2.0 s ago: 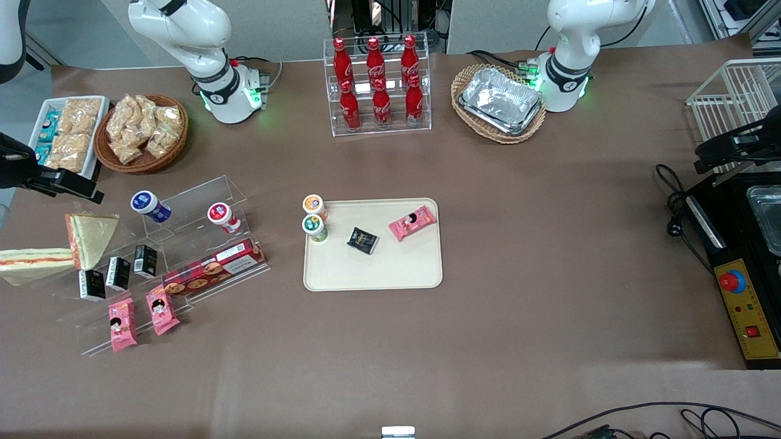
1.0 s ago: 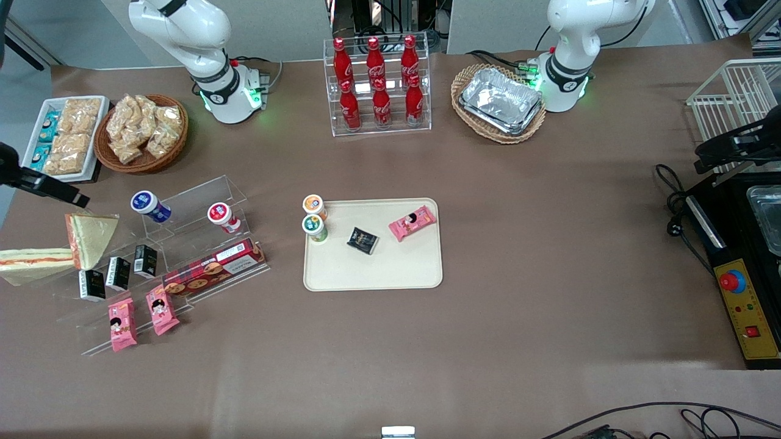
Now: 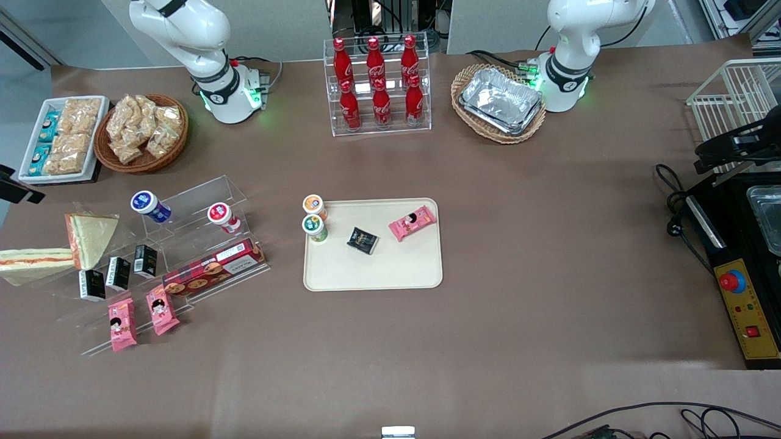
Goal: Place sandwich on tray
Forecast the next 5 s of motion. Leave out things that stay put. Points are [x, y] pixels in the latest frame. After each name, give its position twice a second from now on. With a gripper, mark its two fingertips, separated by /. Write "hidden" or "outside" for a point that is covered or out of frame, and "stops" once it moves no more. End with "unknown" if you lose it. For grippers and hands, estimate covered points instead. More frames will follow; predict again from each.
left gripper: [44, 195]/[38, 204] [20, 199]/[13, 207] outside outside outside [10, 239]/[9, 278] [11, 237]/[9, 276] [10, 234]/[7, 273] [10, 233]/[8, 272] [18, 245]/[15, 283] [21, 249]/[27, 276]

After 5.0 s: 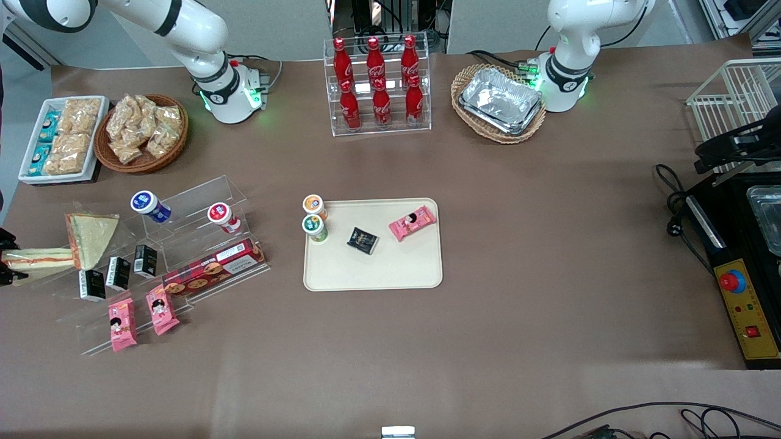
wrapped triangular sandwich: [34, 262] [22, 242] [10, 221] [55, 235] [147, 255] [236, 269] [316, 265] [360, 257] [370, 259] [365, 265] [363, 268]
left gripper: [21, 249]/[27, 276] outside outside [28, 220]/[33, 246] [124, 241]/[125, 266] [214, 255]/[214, 281] [296, 255]/[295, 278] [345, 250]/[344, 269] [356, 252]/[355, 271] [352, 258]/[351, 278] [349, 256]/[347, 285]

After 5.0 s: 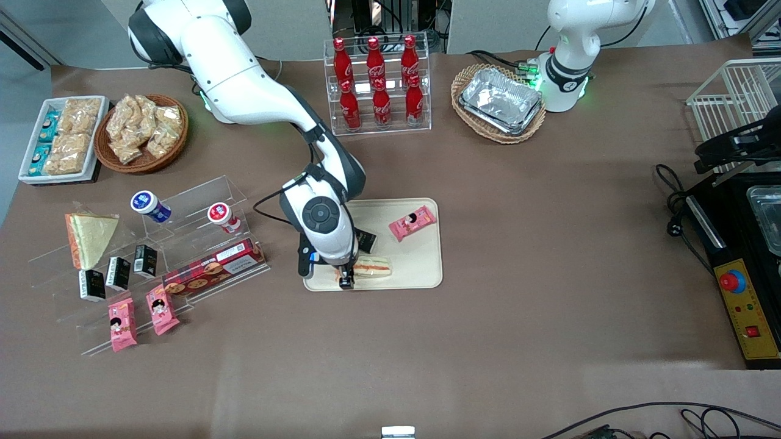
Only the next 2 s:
left gripper: [349, 256]/[347, 285] [343, 265]/[340, 296] [278, 268]/[277, 293] [214, 272]/[213, 289] [178, 274]/[178, 287]

